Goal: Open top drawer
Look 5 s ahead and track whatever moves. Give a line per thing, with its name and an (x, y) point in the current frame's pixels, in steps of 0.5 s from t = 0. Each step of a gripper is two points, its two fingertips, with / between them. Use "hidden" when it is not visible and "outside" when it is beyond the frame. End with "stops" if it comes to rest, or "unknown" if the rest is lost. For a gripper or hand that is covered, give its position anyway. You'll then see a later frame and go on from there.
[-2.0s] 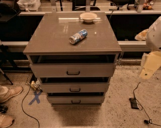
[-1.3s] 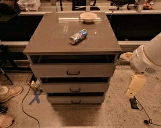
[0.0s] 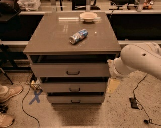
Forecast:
robot gripper: (109, 94)/(108, 61) (110, 95)/(109, 61) (108, 93)/(105, 61) (105, 90)/(101, 60) (102, 86)/(99, 59) (100, 82)/(98, 59) (99, 78)/(98, 64) (99, 77)/(99, 68) stops

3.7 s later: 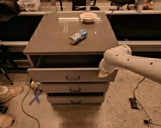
gray drawer with black handle: (73, 70) (73, 70) (73, 70) (73, 70) (73, 70) (73, 70) (73, 70) (73, 70) (72, 72) stops
robot gripper: (100, 77)/(99, 69) (100, 77)/(99, 69) (100, 77)/(99, 69) (100, 79)/(99, 67) (102, 86)/(99, 61) (102, 87)/(99, 60) (102, 85)/(99, 63) (102, 82)/(100, 68) (102, 82)/(100, 72) (102, 82)/(100, 73) (102, 84)/(101, 75)

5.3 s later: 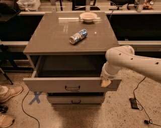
gray drawer with black handle: (72, 74) (72, 74) (72, 74) (72, 74) (72, 74) (72, 75) (72, 79) (72, 81) stops
robot gripper: (103, 87)/(101, 77) (103, 87)/(101, 77) (104, 91)/(101, 74) (105, 97)/(100, 71) (103, 101)/(98, 72) (101, 98)/(98, 78) (101, 98)/(99, 86) (102, 99)/(100, 90) (103, 99)/(101, 90) (104, 101)/(102, 90) (105, 102)/(103, 88)

